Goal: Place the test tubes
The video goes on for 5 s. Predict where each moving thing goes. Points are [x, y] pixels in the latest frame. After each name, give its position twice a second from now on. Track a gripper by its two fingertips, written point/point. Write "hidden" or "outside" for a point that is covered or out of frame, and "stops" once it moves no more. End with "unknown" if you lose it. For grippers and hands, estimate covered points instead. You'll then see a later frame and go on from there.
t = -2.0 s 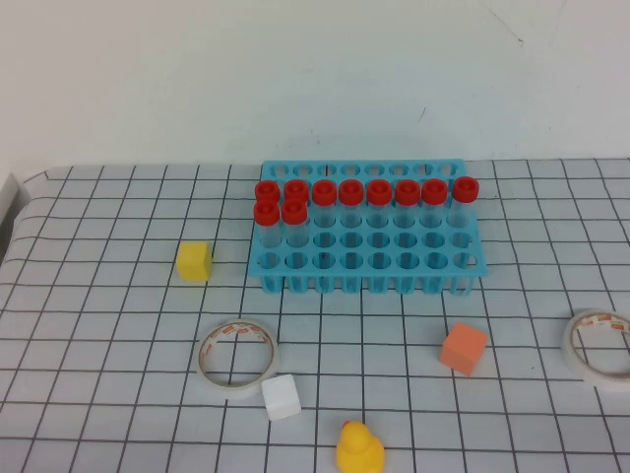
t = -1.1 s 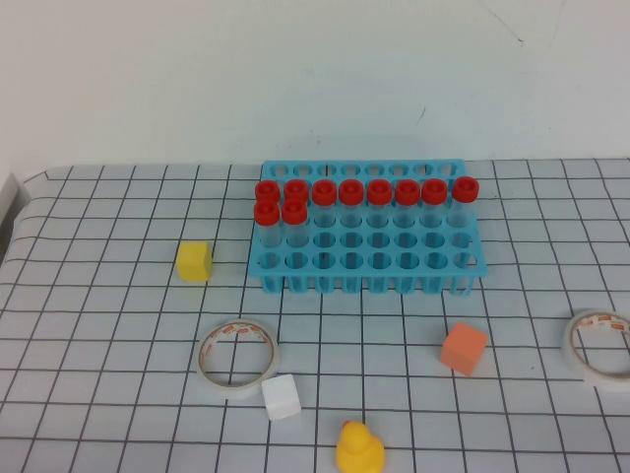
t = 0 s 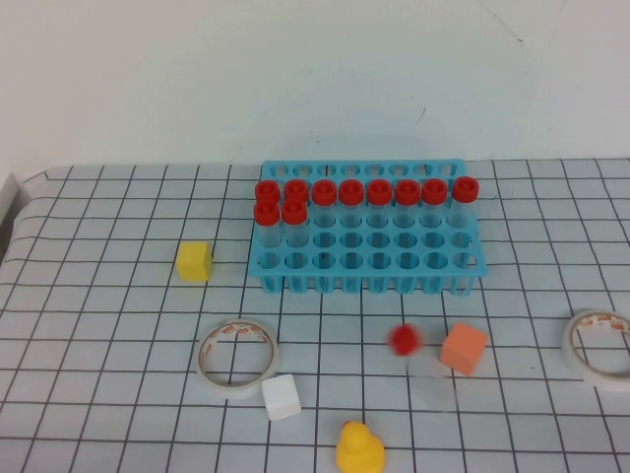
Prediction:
clear test tube with red cap: [422, 370] [315, 398] stops
white cube: [282, 397] [268, 415] stops
left gripper: outside outside outside outside outside outside outside outside [29, 458]/[44, 463] [31, 451]/[47, 456] [33, 444]/[49, 449]
right gripper: outside outside outside outside outside outside outside outside [520, 429]/[496, 382] [422, 432]/[412, 386] [324, 435]/[329, 390]

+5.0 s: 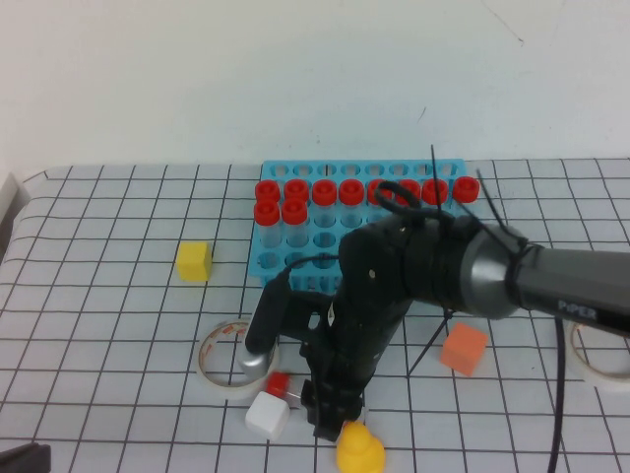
clear test tube with red cap: [315, 398] [313, 402] [334, 331] [188, 275] [69, 237] [61, 269] [52, 302] [45, 319] [45, 296] [47, 246] [47, 215]
white cube: [268, 415] [263, 427] stops
left gripper: [33, 444]/[49, 449] [33, 444]/[50, 449] [14, 378]/[28, 383] outside outside outside outside [0, 259]/[38, 276] [0, 233]/[42, 255] [0, 180]/[38, 205] [0, 150]/[34, 176]
right gripper: [324, 435]/[329, 390] [321, 439]/[326, 400] [335, 367]/[338, 335] [182, 305]/[195, 273] [58, 262]/[78, 229] [50, 295]/[66, 259] [43, 329]/[54, 289] [63, 354]/[67, 307] [243, 336]/[201, 290] [521, 308]/[464, 281] [617, 323]/[620, 301]

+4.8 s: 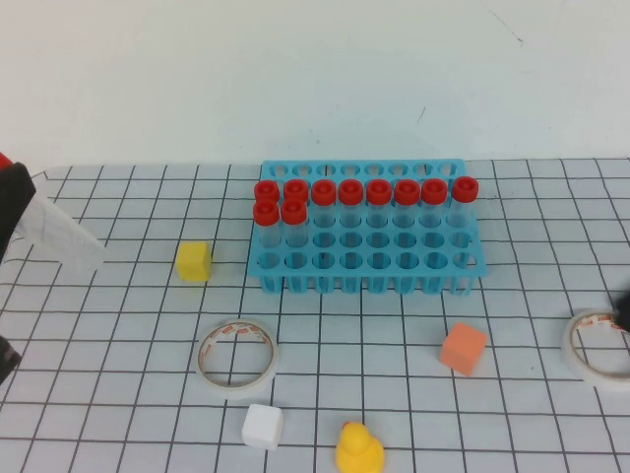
clear test tube with red cap: [42, 215] [55, 215] [58, 215] [86, 217] [202, 219] [269, 187] [301, 213] [314, 221] [314, 216] stops
left gripper: [0, 150]/[27, 172] [0, 150]/[46, 180] [4, 149]/[59, 184] [33, 153]/[92, 185] [156, 162]/[198, 171] [234, 134]/[273, 142] [275, 176]/[309, 182] [291, 190]/[324, 195] [291, 185]/[324, 190] [291, 179]/[324, 185] [295, 185]/[328, 191]

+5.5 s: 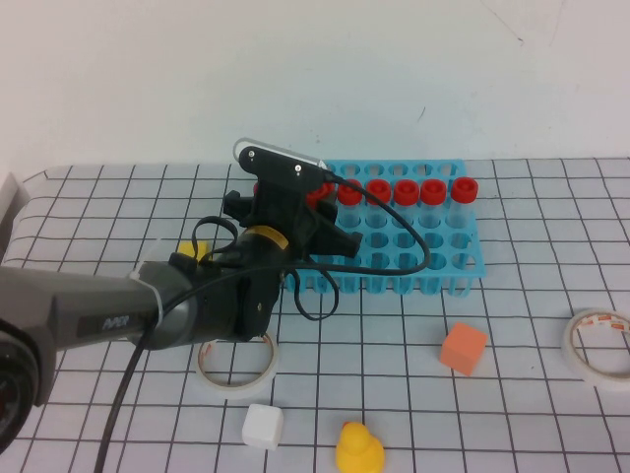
left gripper: [302, 197]/[334, 205] [294, 196]/[338, 207] [270, 136]/[318, 147] [105, 123]/[146, 136] outside outside outside outside outside outside outside

